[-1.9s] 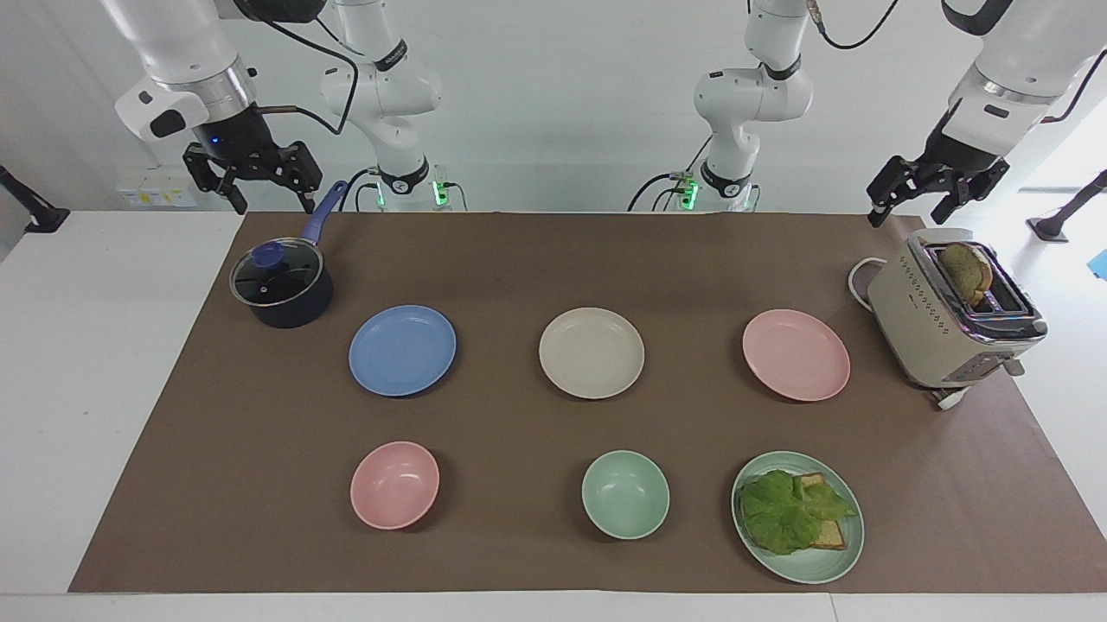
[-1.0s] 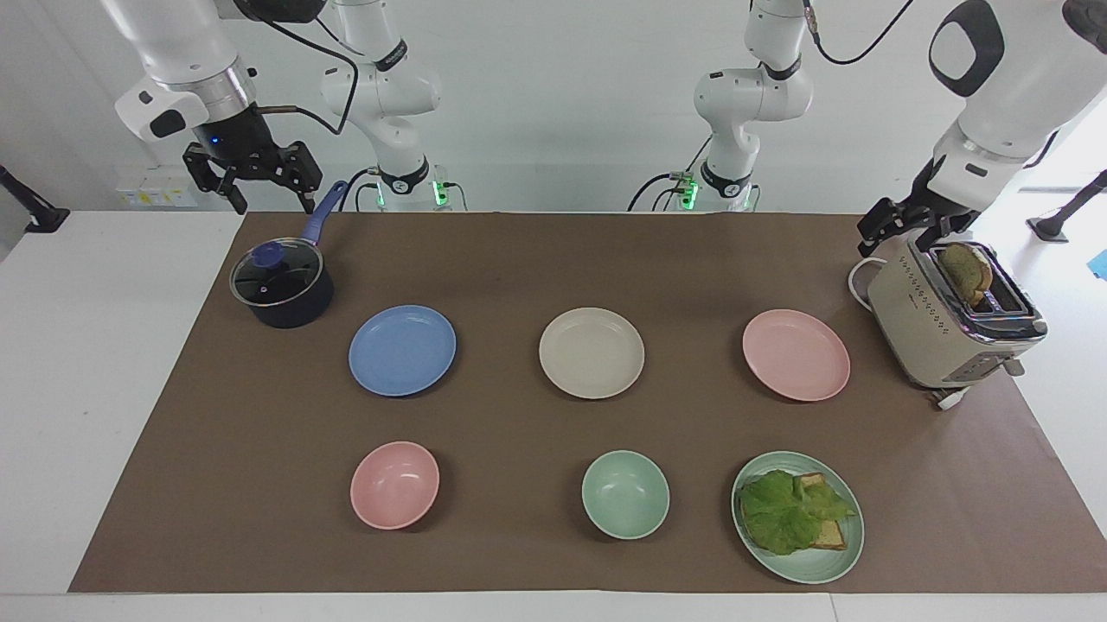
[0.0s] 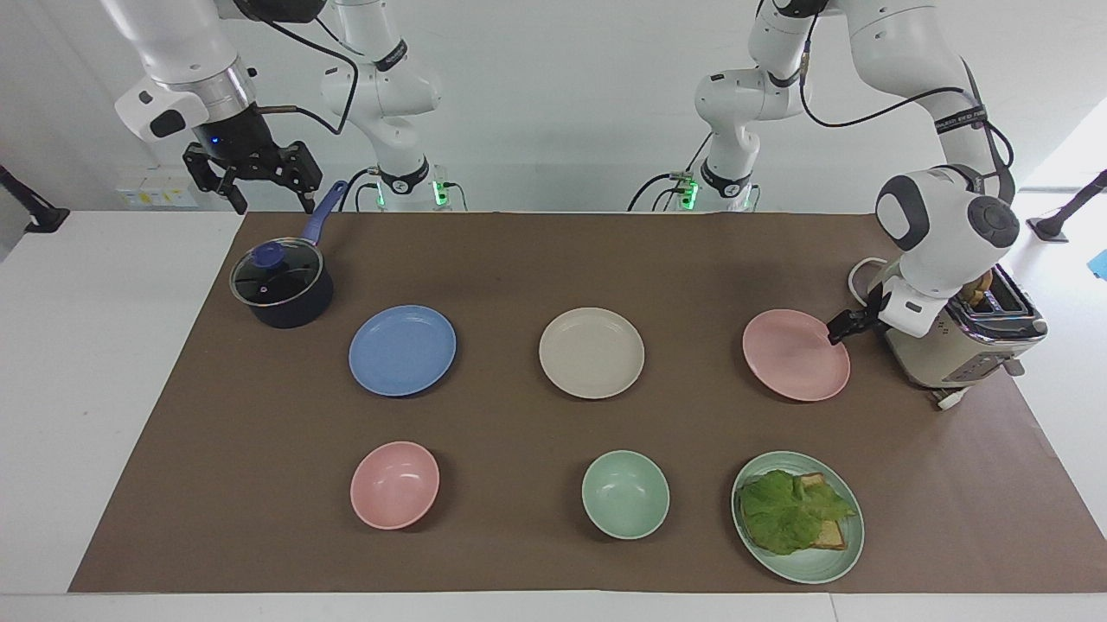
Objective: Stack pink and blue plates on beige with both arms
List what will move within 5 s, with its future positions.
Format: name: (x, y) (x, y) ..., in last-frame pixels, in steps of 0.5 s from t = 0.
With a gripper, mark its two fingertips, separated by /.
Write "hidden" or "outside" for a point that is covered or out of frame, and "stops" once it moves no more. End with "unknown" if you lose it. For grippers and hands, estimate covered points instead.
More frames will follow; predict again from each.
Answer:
pink plate: (796, 354) (796, 354) (796, 354) (796, 354) (797, 352) (801, 322) (734, 306) (649, 316) (604, 332) (595, 349) (595, 349)
robot's left gripper: (835, 341)/(877, 331) (829, 342)/(868, 332) (834, 342)/(852, 337) (832, 341)/(848, 336) (839, 336)/(841, 336) (853, 302)/(855, 301) (791, 295)/(793, 295) (701, 301)/(703, 300) (652, 321)/(654, 321) (645, 336)/(647, 335) (644, 335)/(648, 335)

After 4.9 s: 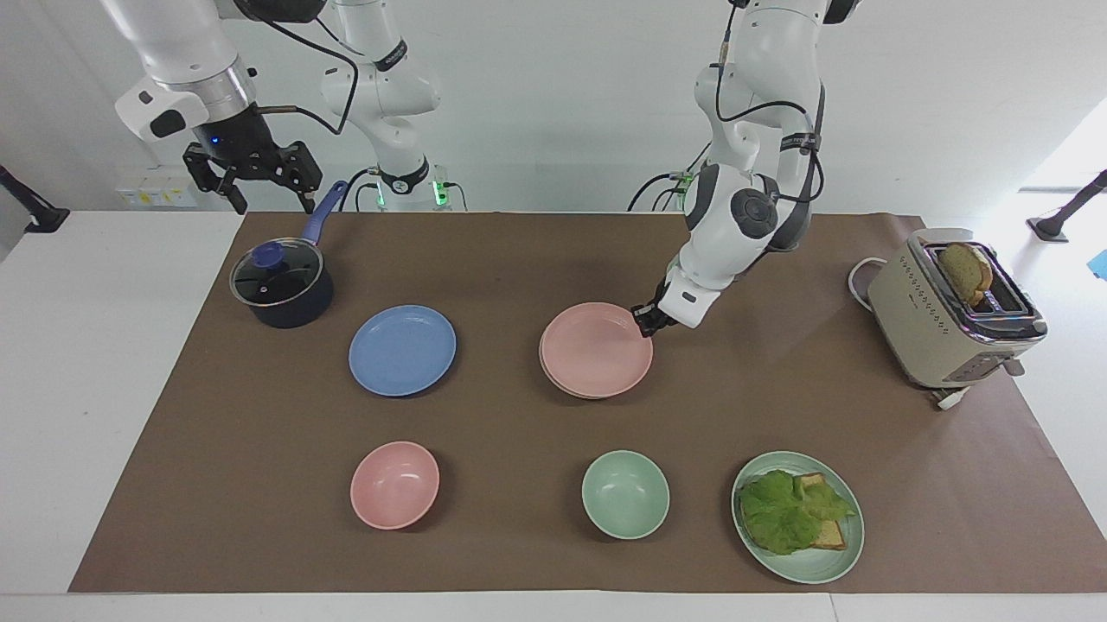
robot's left gripper: (645, 335)/(647, 335) (635, 338)/(665, 333) (688, 339)/(731, 330) (804, 300)/(854, 295) (836, 279)/(891, 275) (849, 257)/(907, 254) stops
robot's right gripper: (245, 209)/(308, 209) (245, 209)/(308, 209) (245, 209)/(308, 209) (245, 209)/(308, 209) (245, 209)/(308, 209) (245, 209)/(308, 209) (245, 209)/(308, 209) (245, 209)/(308, 209) (247, 210)/(310, 209) (254, 225)/(317, 222) (294, 301)/(348, 299)

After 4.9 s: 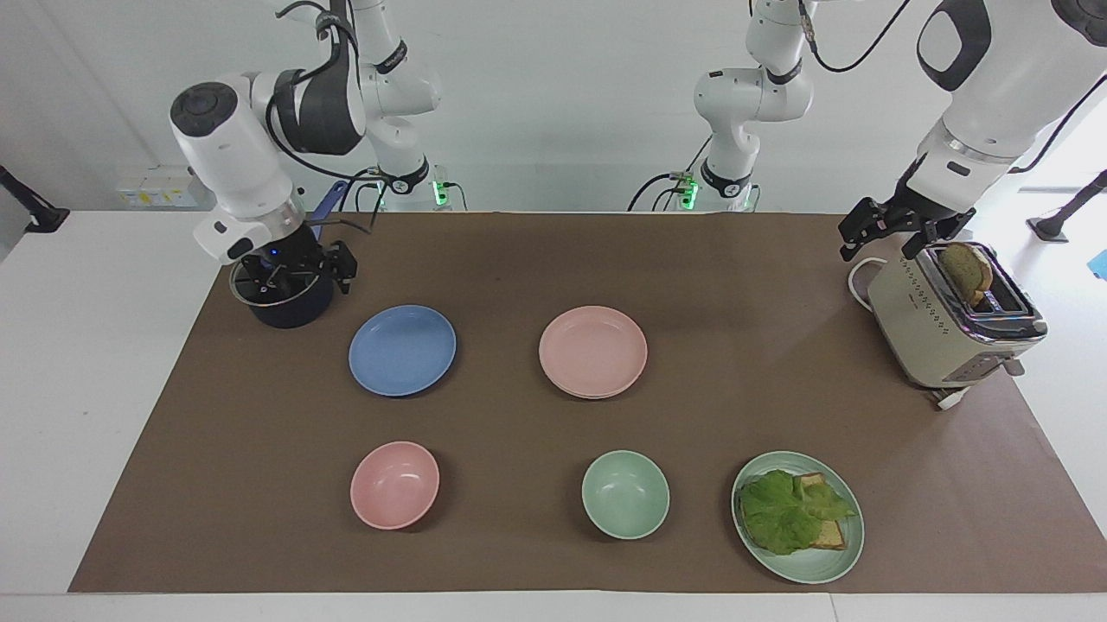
blue plate: (403, 349) (403, 349) (403, 349) (402, 346) (399, 337) (398, 329) (464, 326) (549, 333) (587, 342) stops
robot's right gripper: (288, 293)/(344, 290) (315, 334)/(364, 330) (327, 337)/(372, 332) (346, 340)/(361, 338) (348, 342)/(351, 342) (337, 331)/(339, 330) (404, 325)/(406, 325) (499, 325)/(501, 325) (535, 335)/(537, 335) (541, 339)/(544, 339) (531, 340)/(552, 340)

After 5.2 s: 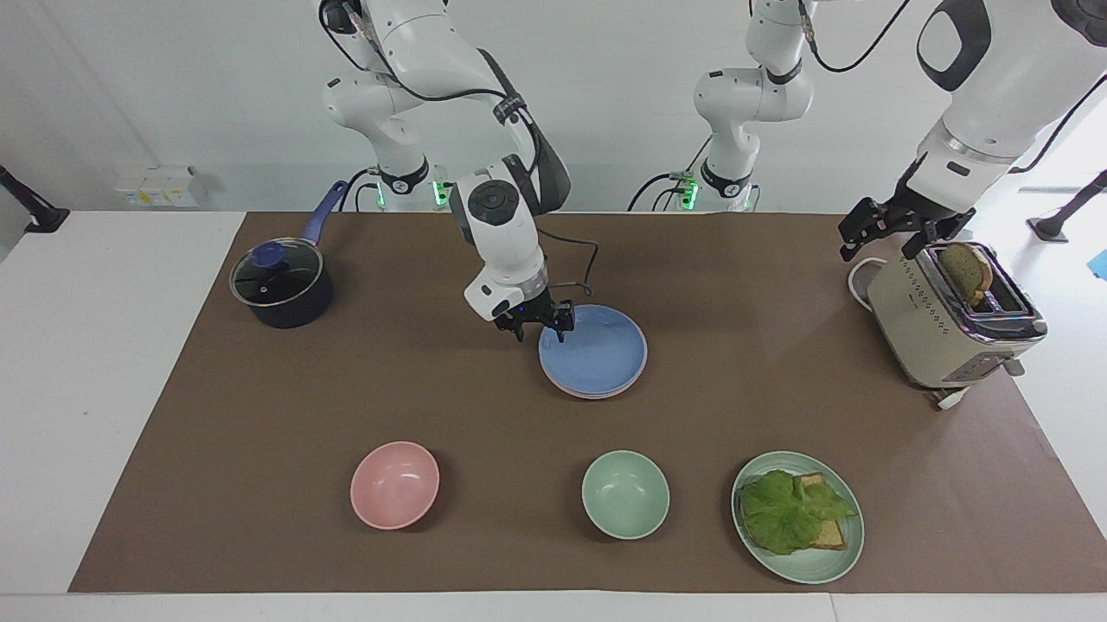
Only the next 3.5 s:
robot's right gripper: (523, 339)/(558, 339) (465, 351)/(514, 354) (381, 328)/(434, 329) (331, 278)/(383, 283) (277, 273)/(329, 276) (257, 244)/(317, 246) (239, 194)/(304, 197) (238, 192)/(303, 195)

